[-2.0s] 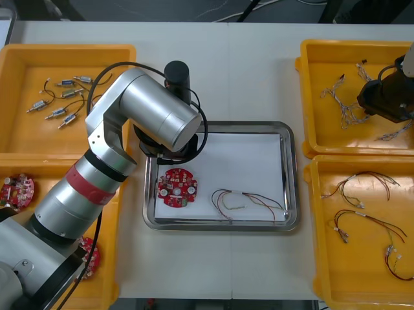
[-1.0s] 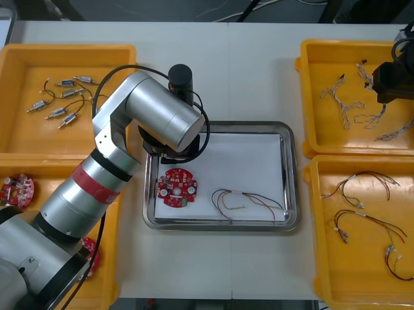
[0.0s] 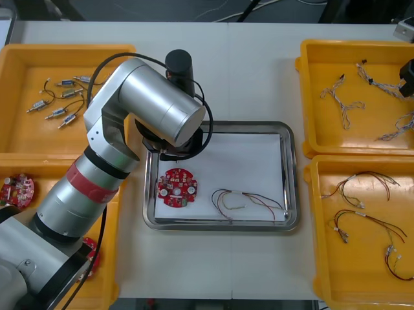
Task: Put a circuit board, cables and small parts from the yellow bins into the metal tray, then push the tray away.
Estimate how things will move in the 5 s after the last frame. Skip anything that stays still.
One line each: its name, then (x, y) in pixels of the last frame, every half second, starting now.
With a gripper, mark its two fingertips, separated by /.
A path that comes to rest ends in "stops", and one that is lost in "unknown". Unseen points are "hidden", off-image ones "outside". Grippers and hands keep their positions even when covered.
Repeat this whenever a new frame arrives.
twisted blue and white cable: (402, 107) (395, 117) (388, 125) (371, 131) (343, 141) (314, 148) (285, 155) (256, 161) stops
left gripper: (168, 141)/(187, 144) (145, 122)/(164, 124) (116, 103)/(136, 105) (72, 98)/(91, 100) (54, 101)/(70, 103) (51, 95)/(64, 100) (49, 85)/(60, 91) (47, 74)/(56, 81) (45, 78)/(54, 86) (44, 83)/(52, 92) (43, 87)/(50, 96)
right gripper: (402, 92)/(405, 96) (394, 108)/(397, 112) (386, 119)/(388, 124) (365, 123)/(368, 128) (336, 132)/(339, 137) (308, 140)/(310, 144) (281, 148)/(283, 153) (254, 156)/(256, 161) stops

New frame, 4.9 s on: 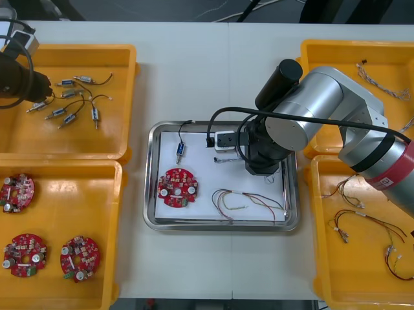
left gripper: (43, 87)/(50, 96) (42, 88)/(50, 97) (41, 89)/(50, 99) (41, 92)/(49, 102) (40, 95)/(48, 106) (41, 93)/(49, 104) (41, 92)/(50, 102) (41, 93)/(50, 104) (41, 94)/(50, 104) (41, 95)/(49, 105) (40, 100)/(48, 108)
right gripper: (252, 157)/(254, 163) (260, 152)/(265, 160) (268, 147)/(277, 157) (275, 140)/(287, 152) (293, 128)/(309, 140) (321, 124)/(339, 134) (356, 126)/(373, 135) (380, 131)/(396, 139) (399, 137)/(413, 145) (401, 141)/(413, 149) (401, 148)/(413, 157)

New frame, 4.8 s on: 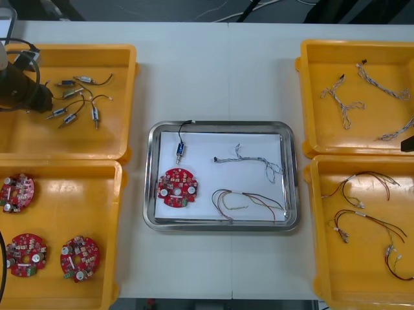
small blue and silver solenoid: (40, 105) (42, 106) (44, 110) (44, 109) (56, 91) (78, 66) hidden hidden hidden hidden hidden
left gripper: (40, 99)/(49, 108) (41, 102)/(48, 108) (43, 107)/(50, 111) (42, 105)/(49, 109) (53, 87)/(61, 90) (75, 62)/(84, 64) (112, 81)/(121, 82) (154, 110)/(162, 112) (181, 133)/(189, 135) (187, 144)/(194, 146) (189, 151)/(197, 153)

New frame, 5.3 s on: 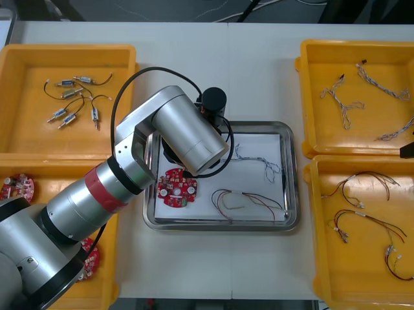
left gripper: (190, 156)/(198, 157) (188, 155)/(200, 157) (184, 152)/(203, 156) (170, 142)/(189, 146) (137, 125)/(156, 129) (95, 116)/(114, 120) (43, 138)/(62, 141) (33, 141)/(51, 144) (37, 138)/(54, 140) stops
right gripper: (400, 152)/(413, 161) (400, 152)/(413, 161) (400, 152)/(413, 161) (400, 152)/(413, 161) (400, 152)/(413, 161) (400, 152)/(413, 161) (400, 152)/(413, 161) (400, 153)/(413, 162) (385, 158)/(401, 166) (353, 169)/(370, 179) (317, 184)/(332, 195)

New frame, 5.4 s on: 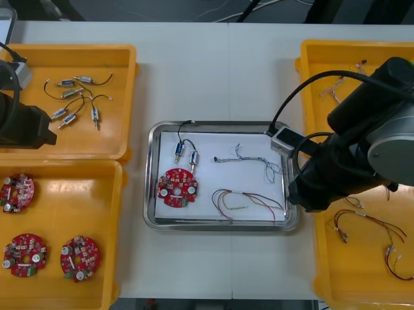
small blue and silver solenoid: (179, 147) (179, 147) (179, 147) (179, 147) (179, 147) (179, 147) (179, 146) (180, 144) (182, 136) (185, 127) (186, 117)
small blue and silver solenoid: (193, 156) (193, 156) (193, 156) (193, 156) (193, 156) (193, 156) (193, 156) (194, 153) (196, 146) (197, 136) (198, 126)
twisted blue and white cable: (254, 163) (254, 163) (254, 163) (254, 163) (254, 163) (254, 163) (254, 162) (254, 160) (256, 153) (257, 144) (257, 134)
metal tray: (221, 176) (221, 176) (221, 176) (221, 176) (221, 176) (221, 176) (221, 175) (222, 173) (223, 165) (224, 155) (225, 144)
round red circuit board: (177, 188) (177, 188) (177, 188) (177, 188) (177, 188) (177, 188) (177, 187) (178, 184) (180, 176) (181, 166) (182, 155)
red, black and yellow wire harness: (246, 202) hidden hidden hidden hidden (246, 202) (246, 202) (246, 199) (247, 191) (248, 181) (249, 170)
right gripper: (289, 196)/(303, 209) (269, 204)/(279, 218) (250, 212)/(255, 227) (230, 220)/(232, 236) (230, 222)/(231, 238) (230, 223)/(230, 239) (230, 225)/(230, 235) (230, 223)/(230, 231) (230, 216)/(230, 222) (232, 205)/(232, 211) (232, 192)/(232, 198)

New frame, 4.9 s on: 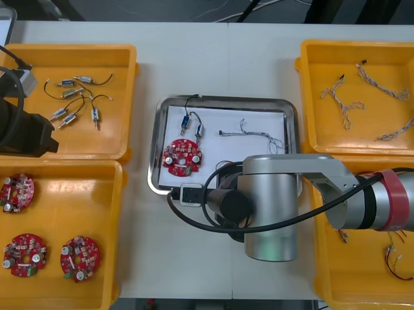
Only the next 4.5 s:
small blue and silver solenoid: (186, 119) (184, 107) (181, 95) (182, 83) (185, 70) (188, 57) (188, 50) (186, 45) (181, 44) (180, 44)
small blue and silver solenoid: (199, 129) (196, 116) (194, 104) (195, 91) (198, 78) (201, 65) (200, 58) (198, 53) (194, 51) (193, 51)
twisted blue and white cable: (257, 137) (254, 123) (250, 109) (250, 96) (251, 83) (253, 71) (251, 64) (249, 59) (245, 57) (245, 56)
metal tray: (226, 147) (223, 133) (220, 119) (221, 105) (223, 92) (225, 78) (224, 71) (221, 65) (218, 63) (217, 63)
round red circuit board: (182, 158) (181, 145) (180, 132) (181, 118) (184, 104) (186, 91) (186, 83) (183, 77) (180, 76) (180, 76)
red, black and yellow wire harness: (249, 173) (247, 158) (245, 143) (245, 130) (246, 116) (248, 103) (247, 95) (244, 89) (241, 87) (240, 87)
right gripper: (233, 196)/(233, 201) (231, 180)/(231, 186) (229, 164)/(229, 170) (230, 149)/(230, 155) (232, 134)/(232, 140) (234, 119)/(234, 125) (233, 111)/(233, 117) (231, 105)/(231, 111) (229, 102)/(229, 108) (228, 102)/(228, 109)

